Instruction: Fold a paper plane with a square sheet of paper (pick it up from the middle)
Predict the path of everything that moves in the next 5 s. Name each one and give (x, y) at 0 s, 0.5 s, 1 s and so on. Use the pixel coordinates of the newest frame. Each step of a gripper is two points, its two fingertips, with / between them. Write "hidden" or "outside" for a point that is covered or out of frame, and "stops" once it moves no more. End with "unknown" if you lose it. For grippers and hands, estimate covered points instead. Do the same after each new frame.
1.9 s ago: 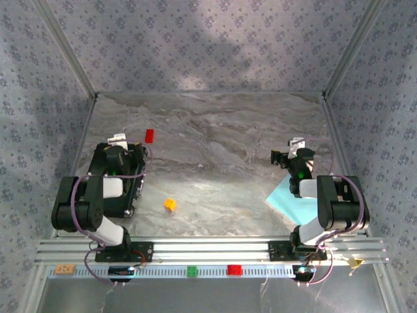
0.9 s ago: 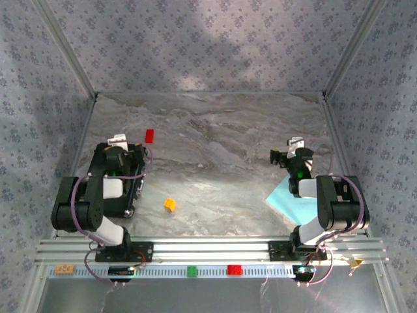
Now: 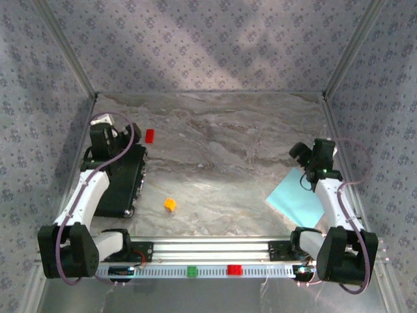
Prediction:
light blue paper sheet: (298, 200) (296, 198) (280, 186) (247, 177) (238, 180) (228, 182) (225, 184) stops
robot's left gripper: (113, 138)/(133, 128) (159, 150)/(178, 144) (160, 151)/(180, 146) (161, 152)/(180, 146) (167, 154)/(187, 149) (170, 151)/(190, 147) (188, 159)/(203, 158) (212, 177)/(231, 180) (211, 178)/(232, 181) stops
robot's right gripper: (297, 150)/(314, 165) (285, 177)/(298, 195) (260, 168)/(274, 181) (230, 162)/(246, 170) (244, 163)/(258, 173) (225, 168)/(239, 178) (235, 160)/(248, 173) (256, 168)/(271, 183) (260, 172)/(275, 186) stops

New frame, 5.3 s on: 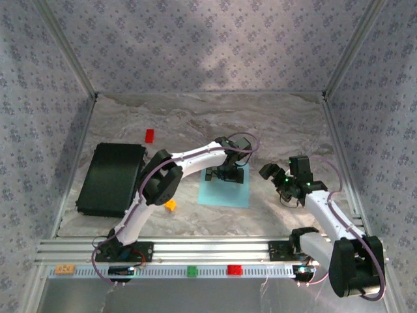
light blue paper sheet: (224, 185) (224, 185) (224, 185) (225, 185) (225, 185) (228, 176) (233, 171) (239, 174) (241, 176) (237, 178) (234, 178)
robot's left gripper: (213, 181)/(234, 182) (213, 181)/(234, 182) (213, 181)/(234, 182) (214, 181)/(234, 183) (217, 181)/(232, 183) (223, 178)/(232, 179) (229, 161)/(235, 158) (233, 169)/(238, 165) (230, 177)/(237, 173) (225, 177)/(237, 174) (221, 177)/(232, 175)
robot's right gripper: (262, 173)/(276, 189) (262, 173)/(276, 189) (262, 173)/(276, 189) (263, 173)/(277, 188) (263, 170)/(276, 185) (266, 165)/(279, 180) (271, 161)/(284, 175) (257, 167)/(267, 176) (252, 169)/(262, 177) (249, 170)/(261, 179) (248, 171)/(259, 179)

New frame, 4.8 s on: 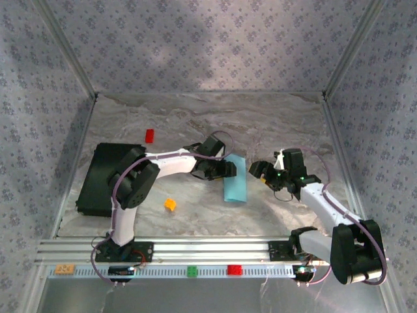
robot's right gripper: (249, 170)/(260, 179) (247, 172)/(257, 180) (248, 172)/(258, 179) (248, 172)/(259, 180) (248, 172)/(259, 180) (248, 172)/(259, 180) (248, 172)/(259, 180) (248, 172)/(259, 180) (249, 173)/(258, 180) (248, 178)/(250, 180) (241, 178)/(241, 178)

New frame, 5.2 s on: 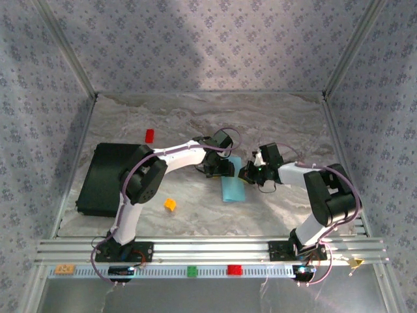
robot's left gripper: (217, 177)/(229, 176) (217, 177)/(229, 176) (218, 176)/(231, 175) (220, 169)/(225, 167) (232, 165)/(232, 165) (227, 176)/(228, 176) (226, 177)/(226, 177) (225, 171)/(225, 170) (224, 165)/(224, 165) (223, 164)/(223, 164) (220, 157)/(220, 157)

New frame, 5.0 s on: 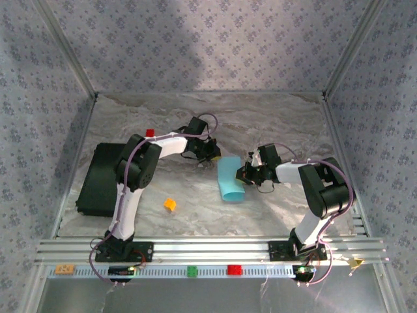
robot's left gripper: (220, 157)/(220, 157) (217, 155)/(217, 155) (224, 161)/(224, 161) (224, 182)/(224, 182) (220, 185)/(220, 185) (226, 184)/(226, 184) (222, 191)/(222, 191) (224, 190)/(224, 190) (222, 196)/(222, 196) (220, 203)/(220, 203) (223, 189)/(223, 189)

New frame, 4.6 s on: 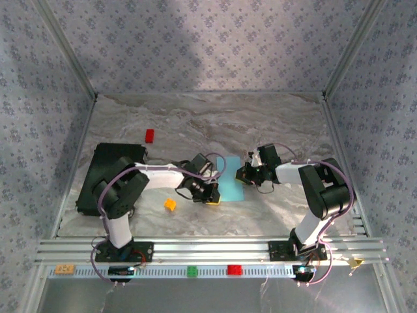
robot's left gripper: (219, 203)/(219, 203) (224, 184)/(224, 184) (221, 185)/(221, 185) (221, 184)/(221, 184) (222, 196)/(222, 196) (218, 199)/(218, 199) (221, 163)/(221, 163) (226, 161)/(226, 160) (223, 163)/(223, 163) stops
robot's right gripper: (236, 178)/(236, 178) (236, 178)/(236, 178) (236, 178)/(236, 178) (236, 178)/(236, 178) (236, 178)/(236, 179) (236, 178)/(236, 178) (240, 175)/(241, 175) (245, 187)/(248, 189) (241, 194)/(248, 199) (238, 195)/(245, 200) (236, 192)/(242, 197)

